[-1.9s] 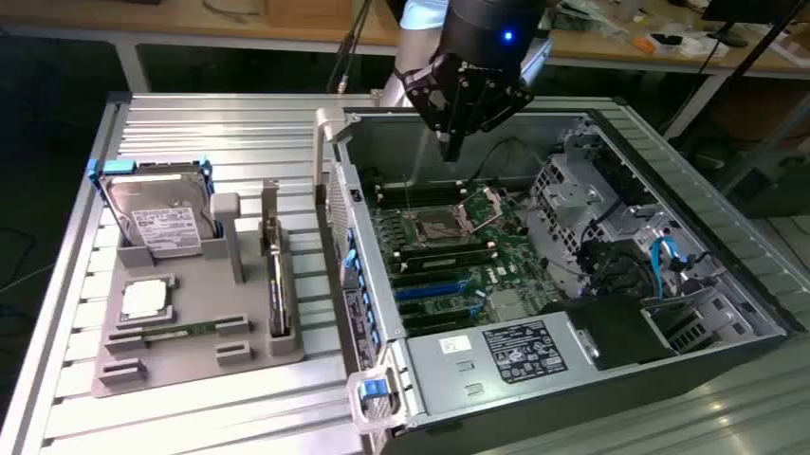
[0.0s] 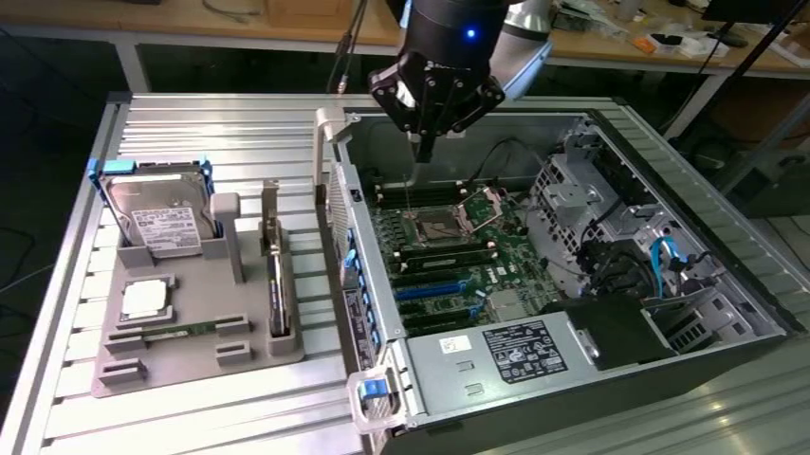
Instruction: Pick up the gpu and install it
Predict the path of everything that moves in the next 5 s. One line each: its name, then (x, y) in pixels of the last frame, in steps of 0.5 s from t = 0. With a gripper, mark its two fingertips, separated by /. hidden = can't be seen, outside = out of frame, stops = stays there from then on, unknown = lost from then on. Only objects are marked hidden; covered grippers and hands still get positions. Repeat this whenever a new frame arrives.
gripper: (421, 155)/(421, 155) (413, 156)/(412, 156) (406, 156)/(405, 156) (395, 157)/(394, 157) (377, 158)/(377, 158) (358, 159)/(357, 159) (339, 160)/(339, 160) (321, 160)/(320, 160) (302, 161)/(301, 161) (283, 162)/(282, 162) (264, 163)/(263, 163)

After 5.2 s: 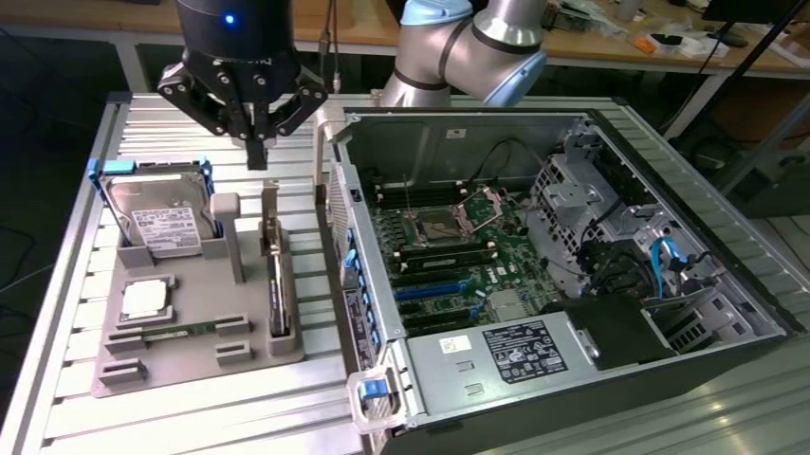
gripper: (258, 164)/(257, 164) (255, 164)/(255, 164) (255, 164)/(255, 164) (256, 164)/(254, 164) (266, 164)/(244, 164) (276, 163)/(233, 165) (273, 166)/(230, 169) (274, 175)/(231, 178) (275, 187)/(232, 192) (276, 200)/(233, 205) (277, 207)/(235, 212)

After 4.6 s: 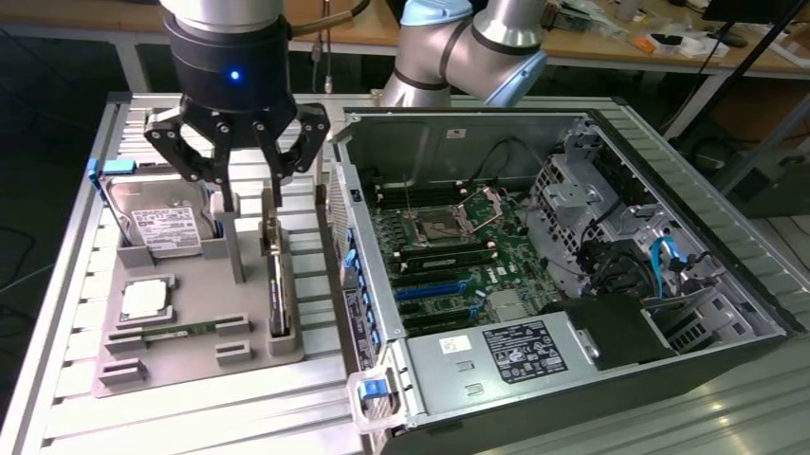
gripper: (276, 202)/(234, 206) (277, 208)/(235, 213) (278, 217)/(237, 222) (278, 224)/(238, 230) (279, 233)/(239, 239) (286, 247)/(246, 253) (300, 253)/(262, 259) (301, 258)/(263, 264) (301, 263)/(264, 269) (302, 267)/(265, 271) (302, 270)/(265, 273)

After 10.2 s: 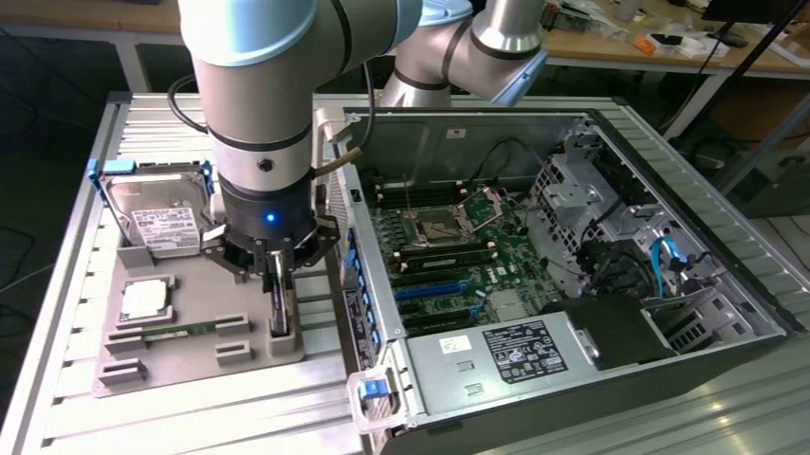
graphics card: (276, 267) (276, 267) (276, 267) (276, 264) (275, 259) (274, 251) (273, 242) (272, 233) (271, 221) (270, 209) (269, 196)
gripper: (291, 283)/(269, 286) (288, 283)/(273, 285) (288, 283)/(273, 285) (288, 282)/(272, 284) (287, 276)/(271, 278) (286, 267)/(270, 269) (285, 256)/(269, 258) (284, 243)/(267, 245) (283, 227)/(265, 229) (282, 215)/(263, 217) (281, 203)/(262, 205)

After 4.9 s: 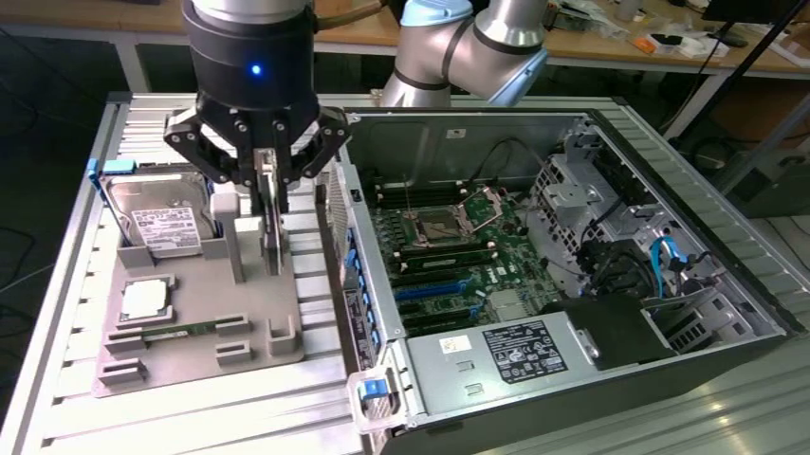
graphics card: (270, 198) (269, 184) (268, 171) (266, 156) (266, 145) (269, 138) (281, 137) (293, 136) (308, 136) (323, 136) (338, 135)
gripper: (281, 206)/(262, 207) (280, 191)/(260, 193) (279, 175)/(258, 177) (278, 159)/(256, 161) (277, 145)/(254, 146) (281, 142)/(259, 144) (293, 141)/(271, 142) (305, 139)/(283, 139) (316, 137)/(294, 137) (326, 136)/(305, 136) (348, 136)/(327, 135)

